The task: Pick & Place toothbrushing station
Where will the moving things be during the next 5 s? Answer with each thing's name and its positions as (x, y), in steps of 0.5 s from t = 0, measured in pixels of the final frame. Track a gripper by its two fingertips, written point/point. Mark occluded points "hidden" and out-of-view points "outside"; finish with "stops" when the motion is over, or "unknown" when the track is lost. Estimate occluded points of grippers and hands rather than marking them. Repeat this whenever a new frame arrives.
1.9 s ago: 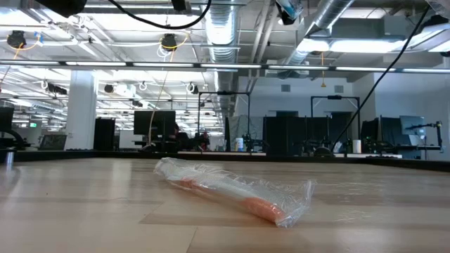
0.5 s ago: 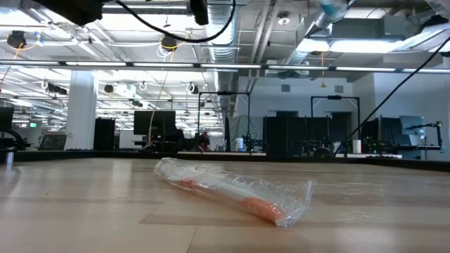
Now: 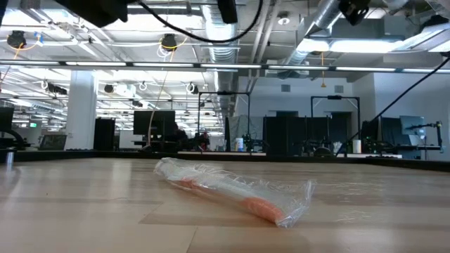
robot's right gripper: outside outside outside outside outside outside outside outside/(335, 2) outside/(333, 7) stops

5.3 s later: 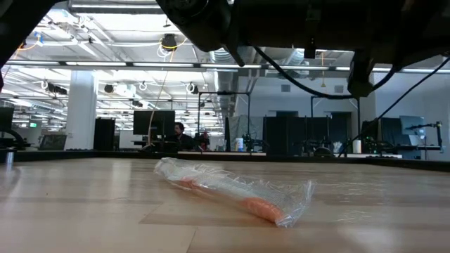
robot's left gripper: outside outside outside outside outside outside outside (257, 42)/(252, 19) (215, 107)/(208, 89) (183, 145)/(175, 131) (199, 143)/(200, 134)

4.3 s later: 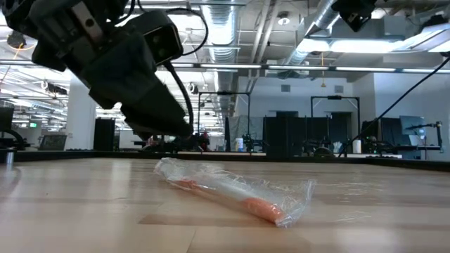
orange and white toothbrush in clear wrapper: (234, 191) (235, 191) (235, 191) (235, 191) (234, 191) (234, 188) (235, 178) (237, 147) (245, 132) (245, 129) (245, 128)
robot's left gripper: (191, 135)/(184, 121) (191, 150)/(188, 139) (192, 151)/(193, 144) (179, 166)/(181, 161) (176, 170)/(178, 164) (156, 180)/(156, 178) (175, 127)/(175, 127) (189, 89)/(189, 89) (211, 48)/(211, 48) (214, 45)/(214, 45) (214, 43)/(214, 43)
robot's right gripper: outside/(335, 9) outside/(335, 9) outside/(335, 9) outside/(335, 9) outside/(335, 9) outside/(335, 9) outside/(335, 9) outside/(331, 8) (310, 16)/(302, 30) (285, 26)/(277, 44) (261, 45)/(254, 63)

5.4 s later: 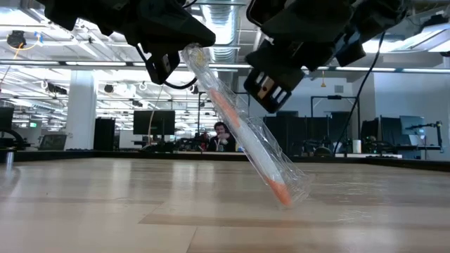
orange and white toothbrush in clear wrapper: (245, 127) (245, 126) (245, 126) (250, 119) (262, 113) (275, 107) (298, 82) (359, 32) hidden hidden hidden
robot's left gripper: (215, 43)/(215, 43) (215, 42)/(215, 42) (216, 40)/(216, 40) (216, 40)/(216, 40) (216, 41)/(216, 41) (220, 39)/(220, 39) (220, 38)/(220, 38) (220, 38)/(220, 37) (222, 34)/(222, 34) stops
robot's right gripper: (270, 37)/(257, 60) (251, 57)/(236, 90) (215, 62)/(204, 97) (197, 66)/(193, 81) (199, 72)/(199, 74) (203, 69)/(203, 70) (230, 10)/(229, 11) outside outside outside outside

